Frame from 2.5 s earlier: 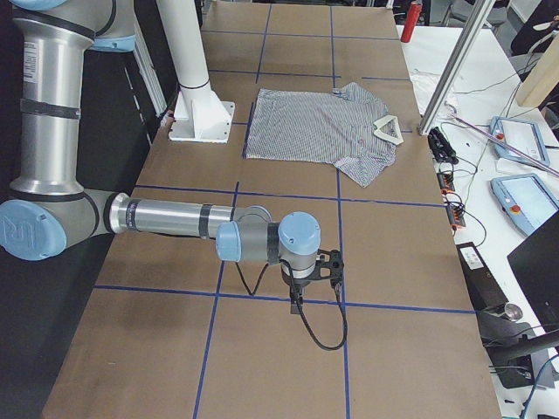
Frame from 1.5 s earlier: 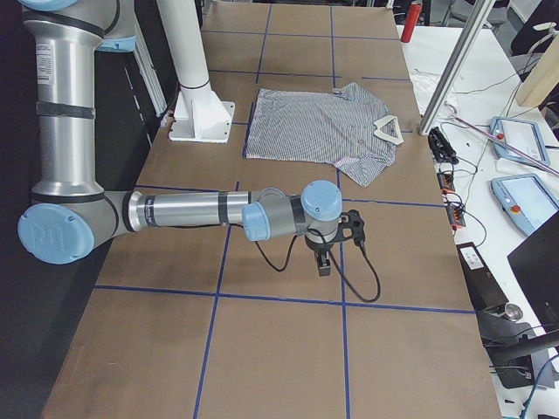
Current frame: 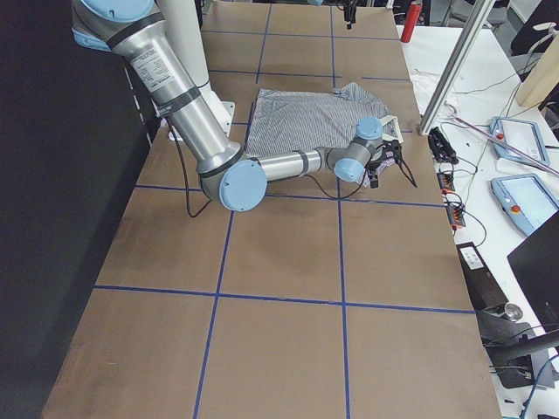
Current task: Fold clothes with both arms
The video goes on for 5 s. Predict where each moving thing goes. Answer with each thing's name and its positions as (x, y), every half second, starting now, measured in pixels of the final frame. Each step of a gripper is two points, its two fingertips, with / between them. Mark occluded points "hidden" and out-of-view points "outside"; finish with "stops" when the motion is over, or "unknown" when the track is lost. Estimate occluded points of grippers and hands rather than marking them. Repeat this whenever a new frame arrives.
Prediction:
robot's left gripper: (353, 25)/(349, 30) (354, 27)/(350, 32) (354, 27)/(350, 32) (354, 27)/(350, 32) (354, 27)/(350, 32) (354, 27)/(350, 32) (354, 28)/(350, 33) (355, 28)/(350, 33) (355, 34)/(351, 39) (355, 51)/(355, 57) (358, 65)/(361, 73)
robot's right gripper: (370, 166)/(373, 185) (365, 172)/(368, 189) (364, 178)/(366, 190) (365, 178)/(367, 186) (369, 175)/(369, 175) (370, 150)/(370, 150) (363, 130)/(363, 130) (368, 128)/(368, 129) (366, 122)/(368, 132) (353, 110)/(355, 124) (342, 114)/(347, 130)

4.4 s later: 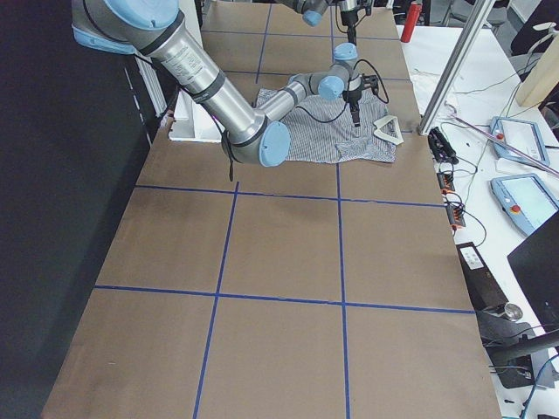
robot's left gripper: (354, 47)/(353, 53) (358, 61)/(361, 68) (354, 74)/(358, 83) (354, 79)/(358, 88) (353, 81)/(357, 90) (354, 82)/(356, 90) (355, 84)/(356, 90) (356, 86)/(356, 86) (360, 87)/(360, 87) (362, 102)/(362, 103) (362, 105)/(364, 107)
robot's right gripper: (356, 112)/(358, 127) (346, 112)/(350, 127) (335, 115)/(340, 131) (335, 112)/(340, 129) (335, 111)/(340, 129) (335, 112)/(340, 129) (336, 112)/(340, 129) (336, 112)/(340, 129) (335, 112)/(340, 129) (334, 114)/(339, 132) (333, 118)/(338, 136)

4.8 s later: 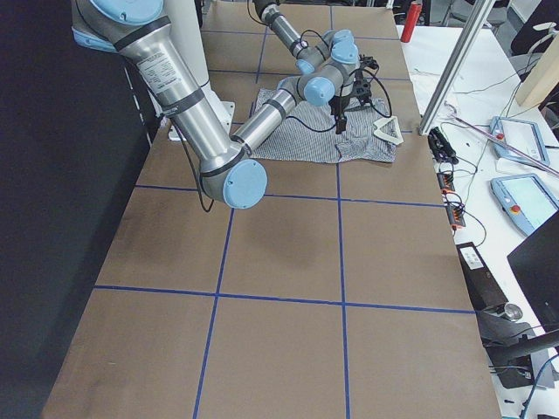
robot's left gripper: (362, 106)/(363, 106) (359, 101)/(366, 106) (344, 89)/(350, 96) (333, 77)/(337, 84) (331, 76)/(335, 83) (330, 75)/(334, 82) (330, 76)/(334, 82) (330, 76)/(334, 82) (330, 76)/(334, 82) (313, 77)/(317, 84) (276, 80)/(282, 89)
robot's right gripper: (333, 116)/(338, 133) (333, 122)/(338, 140) (321, 129)/(322, 146) (286, 130)/(281, 147) (260, 141)/(253, 155) (255, 148)/(248, 162) (253, 149)/(247, 161) (251, 153)/(248, 158) (249, 152)/(249, 153) (251, 148)/(251, 149) (253, 145)/(253, 146)

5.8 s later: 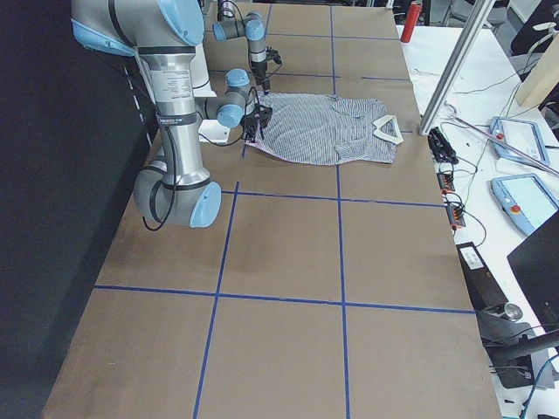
robot's left gripper: (259, 86)/(266, 95) (258, 88)/(264, 96) (256, 90)/(262, 97) (257, 93)/(260, 97) (259, 94)/(259, 95) (256, 88)/(256, 88) (233, 73)/(233, 74) (246, 67)/(246, 67) (283, 66)/(284, 66) (320, 73)/(320, 73) (340, 82)/(340, 82)
robot's right gripper: (254, 142)/(254, 142) (254, 142)/(254, 142) (255, 141)/(255, 142) (255, 141)/(255, 141) (255, 141)/(255, 141) (249, 136)/(249, 136) (232, 128)/(232, 128) (254, 123)/(254, 124) (307, 127)/(307, 127) (341, 133)/(341, 134) (357, 140)/(357, 141)

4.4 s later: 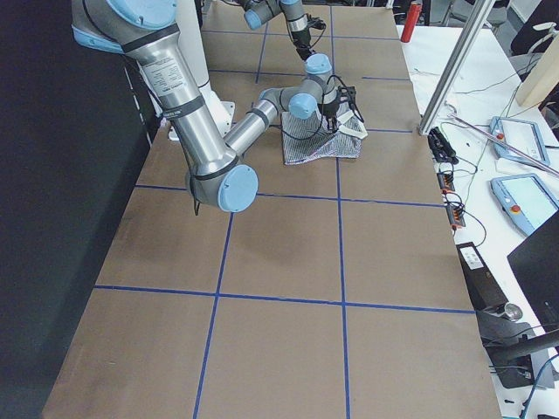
robot's left gripper: (310, 70)/(310, 71) (337, 80)/(338, 80) (342, 84)/(342, 84) (343, 84)/(343, 84) (342, 84)/(345, 85) (338, 80)/(348, 84) stops
robot's right gripper: (334, 131)/(334, 132) (354, 138)/(354, 138) (363, 145)/(363, 145) (365, 141)/(365, 142) (364, 139)/(364, 144) (360, 133)/(360, 148) (328, 141)/(326, 159) (305, 146)/(302, 163) (297, 154)/(294, 169) (299, 153)/(296, 165) (299, 155)/(297, 165)

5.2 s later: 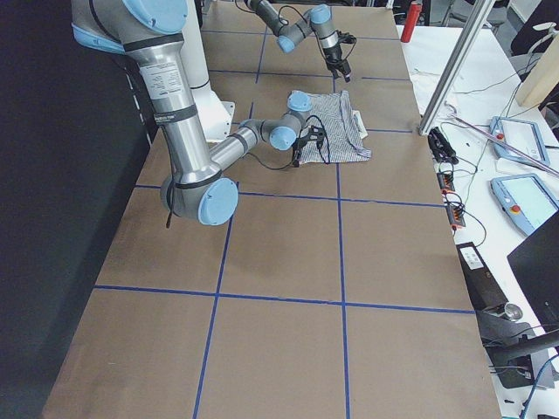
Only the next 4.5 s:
striped polo shirt: (328, 128) (325, 129) (322, 131) (301, 142) (285, 148) (274, 151) (274, 151) (275, 150) stops
robot's left gripper: (337, 80)/(347, 83) (337, 80)/(347, 83) (337, 80)/(347, 83) (337, 79)/(347, 82) (335, 79)/(345, 82) (306, 89)/(316, 92) (269, 103)/(280, 108) (273, 105)/(284, 111) (277, 108)/(280, 110) (286, 104)/(286, 105)
robot's right gripper: (298, 156)/(296, 166) (297, 159)/(296, 166) (294, 162)/(294, 162) (256, 166)/(256, 167) (216, 159)/(215, 162) (243, 137)/(236, 153) (265, 121)/(259, 139) (267, 118)/(260, 136) stops

